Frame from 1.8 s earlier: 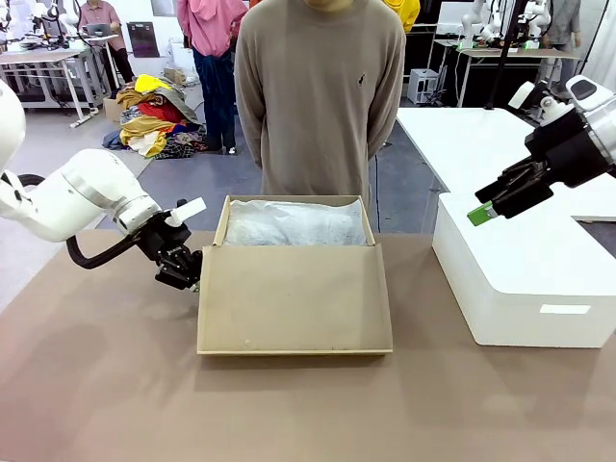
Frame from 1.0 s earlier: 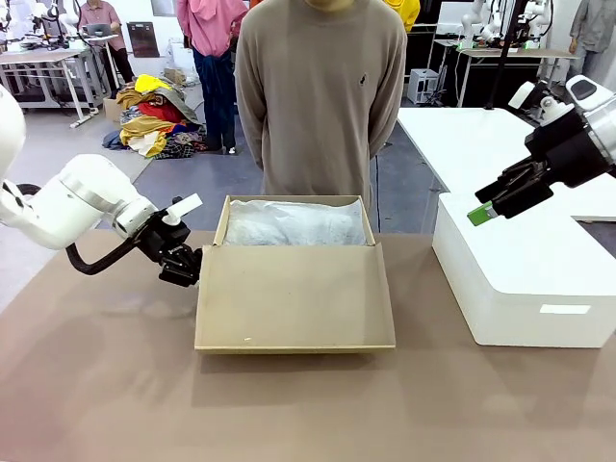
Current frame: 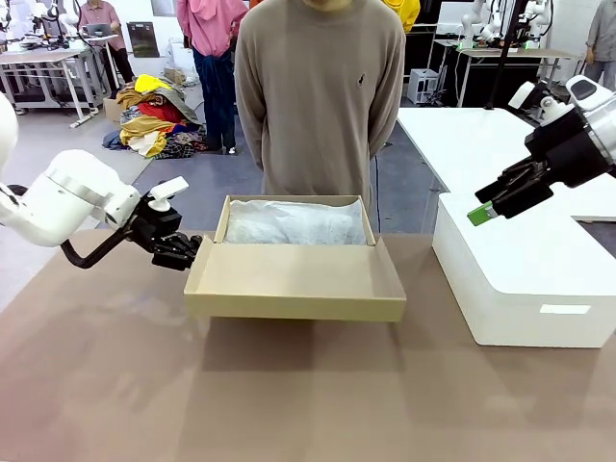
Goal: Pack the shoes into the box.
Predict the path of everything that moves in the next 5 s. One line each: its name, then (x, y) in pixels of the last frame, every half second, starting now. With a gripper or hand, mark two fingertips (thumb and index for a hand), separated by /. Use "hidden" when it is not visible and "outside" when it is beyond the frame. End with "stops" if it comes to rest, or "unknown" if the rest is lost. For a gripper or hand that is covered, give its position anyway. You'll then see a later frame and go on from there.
brown cardboard shoe box: (295, 260) (296, 237) (296, 229) (294, 239) stops
robot's left gripper: (214, 272)/(214, 271) (217, 253)/(217, 253) (216, 229)/(216, 229) (226, 213)/(227, 213) (222, 213)/(222, 213) (224, 209)/(225, 209) (223, 209)/(224, 209) (188, 200)/(191, 196) (150, 200)/(162, 189) (118, 219)/(129, 205) (127, 246)/(128, 229)
robot's right gripper: (479, 200)/(472, 219) (479, 200)/(472, 219) (479, 200)/(472, 219) (479, 200)/(472, 219) (479, 200)/(472, 219) (479, 200)/(472, 219) (479, 200)/(472, 219) (479, 200)/(472, 219) (470, 197)/(464, 211) (419, 168)/(416, 172) (381, 180)/(381, 180)

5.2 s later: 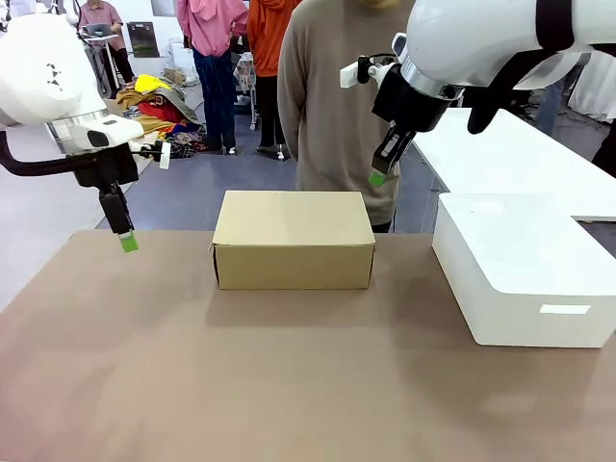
robot's right gripper: (375, 182)/(375, 183) (377, 179)/(377, 179) (373, 181)/(373, 181) (330, 174)/(330, 174) (305, 172)/(305, 172) (295, 180)/(294, 180) (303, 183)/(302, 183) (303, 184)/(303, 184) (305, 203)/(304, 203) (304, 211)/(303, 211) (303, 201)/(302, 201)

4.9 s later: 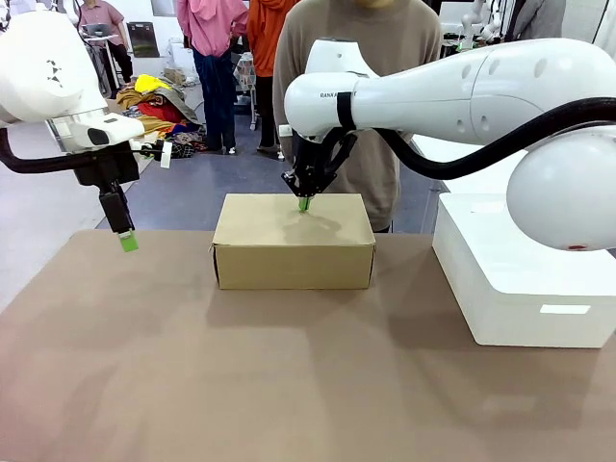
brown cardboard shoe box: (294, 242) (294, 242) (294, 242) (294, 242) (294, 242) (301, 230) (338, 171) (368, 124) hidden (493, 146) (493, 155)
hand on the left: outside outside outside outside (218, 188)/(209, 203) (222, 186)/(212, 230) (260, 136)/(258, 177) (323, 88)/(327, 123) (454, 61)/(456, 77) outside outside
hand on the right: outside outside (391, 233)/(400, 241) (389, 219)/(397, 228) (384, 186)/(384, 204) (378, 210)/(379, 250) outside outside outside outside outside
robot's right gripper: (303, 207)/(302, 207) (312, 175)/(311, 175) (346, 190)/(346, 190) (383, 214)/(380, 215) (423, 235)/(405, 246) (424, 233)/(398, 253) (417, 237)/(391, 257) stops

